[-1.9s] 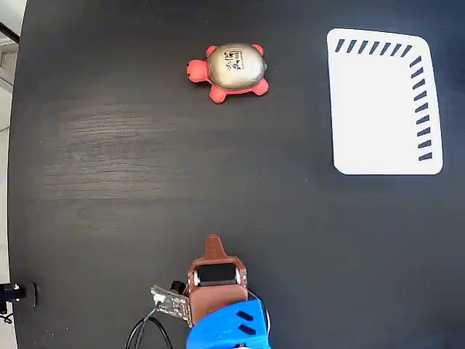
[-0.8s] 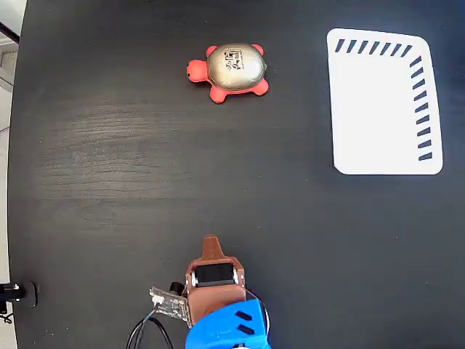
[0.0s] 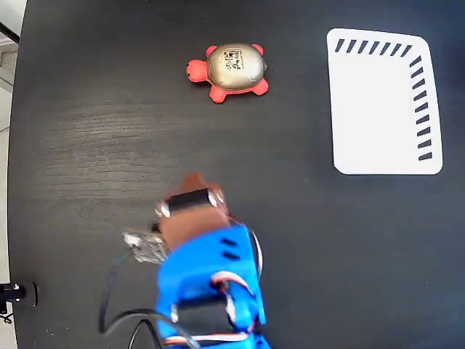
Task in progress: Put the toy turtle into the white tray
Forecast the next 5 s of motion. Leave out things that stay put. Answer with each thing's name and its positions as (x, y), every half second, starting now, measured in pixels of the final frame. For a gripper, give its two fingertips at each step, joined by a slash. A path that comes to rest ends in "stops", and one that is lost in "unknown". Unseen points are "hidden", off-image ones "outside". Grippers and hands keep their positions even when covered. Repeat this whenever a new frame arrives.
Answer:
brown gripper on blue arm: (192, 174)/(194, 182) (186, 102)/(188, 114) (212, 66)/(213, 92) (225, 34)/(228, 88) (235, 26)/(235, 92) (234, 27)/(235, 94) (233, 32)/(234, 95) (234, 38)/(234, 95) (235, 44)/(234, 95) (235, 51)/(234, 95) (241, 49)/(239, 93)

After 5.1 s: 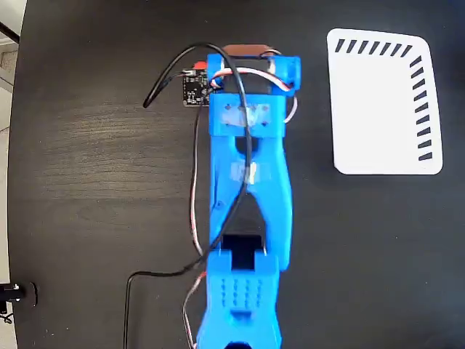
red toy turtle with gold shell: (237, 73) (277, 82) (347, 91) (389, 86) (390, 94) (384, 99) (379, 97) (374, 95) stops
brown gripper on blue arm: (243, 48)/(241, 92) (289, 55)/(282, 101) (365, 67)/(348, 109) (410, 68)/(387, 105) (410, 77)/(387, 112) (405, 84)/(382, 118) (405, 84)/(380, 119) (405, 84)/(379, 120) (340, 109)/(322, 136) (269, 135)/(261, 154) (198, 162)/(200, 171)

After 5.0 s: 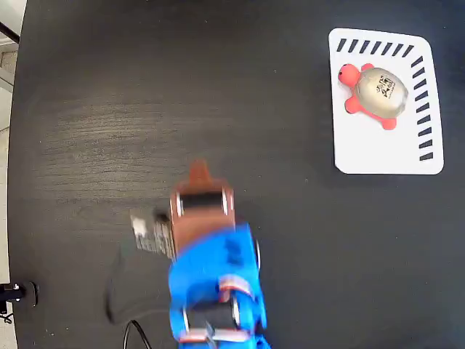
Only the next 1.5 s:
brown gripper on blue arm: (198, 162)/(200, 171) (209, 226)/(209, 231) (209, 236)/(210, 240) (209, 236)/(210, 241)

